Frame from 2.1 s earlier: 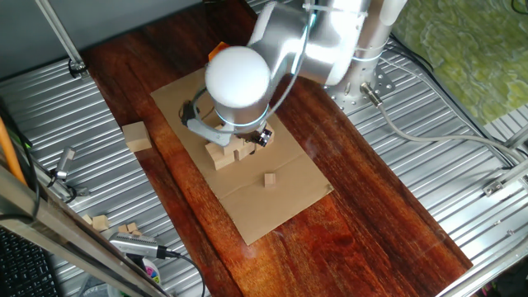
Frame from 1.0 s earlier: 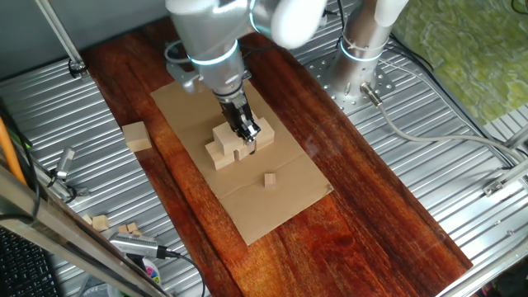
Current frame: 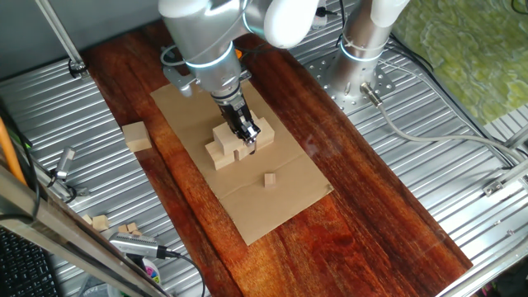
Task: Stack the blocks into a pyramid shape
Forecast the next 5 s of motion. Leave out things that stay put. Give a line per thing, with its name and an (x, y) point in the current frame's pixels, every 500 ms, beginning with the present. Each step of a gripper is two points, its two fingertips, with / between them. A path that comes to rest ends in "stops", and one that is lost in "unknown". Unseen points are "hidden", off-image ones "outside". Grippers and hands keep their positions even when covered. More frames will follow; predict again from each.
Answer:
gripper: (250, 144)/(250, 144) (251, 144)/(251, 144) (251, 144)/(251, 144) (251, 144)/(251, 144) (250, 145)/(250, 145) (250, 145)/(250, 145) (247, 142)/(247, 142) (240, 140)/(240, 140) (249, 144)/(249, 144) (258, 149)/(258, 149) (259, 150)/(259, 150)

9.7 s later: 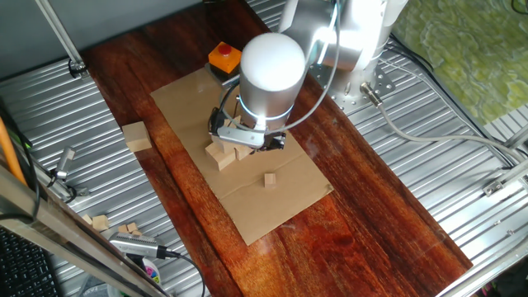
gripper: (258, 148)/(258, 148) (258, 149)/(258, 149) (259, 148)/(259, 148) (258, 148)/(258, 148) (258, 149)/(258, 149) (252, 138)/(252, 138) (233, 115)/(233, 115) (212, 107)/(212, 107) (199, 111)/(199, 111) (193, 115)/(193, 115) (194, 115)/(194, 115)

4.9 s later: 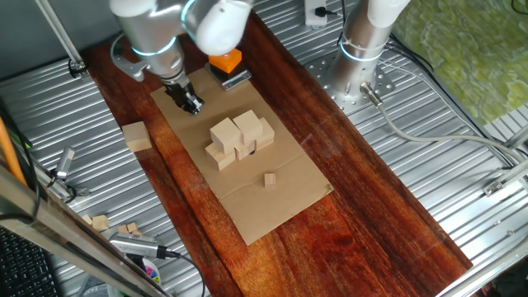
gripper: (194, 115)/(194, 115) (196, 116)/(196, 116) (196, 117)/(196, 117) (196, 117)/(196, 117) (196, 117)/(196, 117) (196, 117)/(196, 117) (195, 116)/(195, 116) (194, 117)/(194, 117) (184, 112)/(184, 112) (166, 111)/(166, 111) (159, 113)/(159, 113)

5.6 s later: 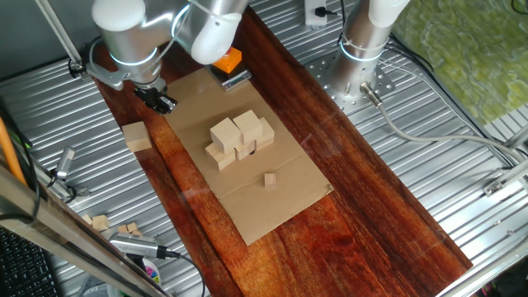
gripper: (162, 113)/(162, 113) (162, 112)/(162, 112) (162, 113)/(162, 113) (162, 113)/(162, 113) (160, 114)/(160, 114) (153, 114)/(152, 114) (153, 111)/(147, 110) (151, 116)/(132, 112) (152, 122)/(120, 115) (155, 130)/(123, 122) (154, 130)/(122, 124)

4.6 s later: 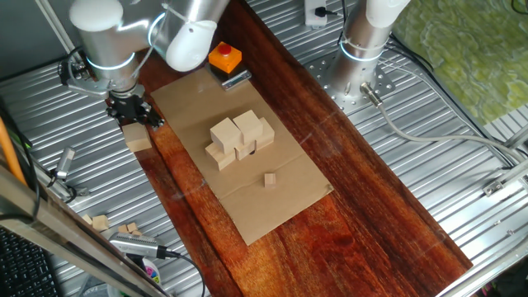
large wooden cube: (137, 136) (137, 136) (137, 136) (137, 136) (137, 136) (137, 136) (137, 136) (136, 137) (138, 129) (139, 123) (139, 123)
gripper: (155, 129)/(123, 122) (154, 130)/(122, 124) (155, 130)/(121, 125) (152, 130)/(117, 126) (154, 132)/(120, 130) (154, 132)/(119, 129) (152, 133)/(121, 130) (148, 134)/(125, 132) (147, 128)/(125, 125) (151, 120)/(131, 115) (151, 120)/(131, 116)

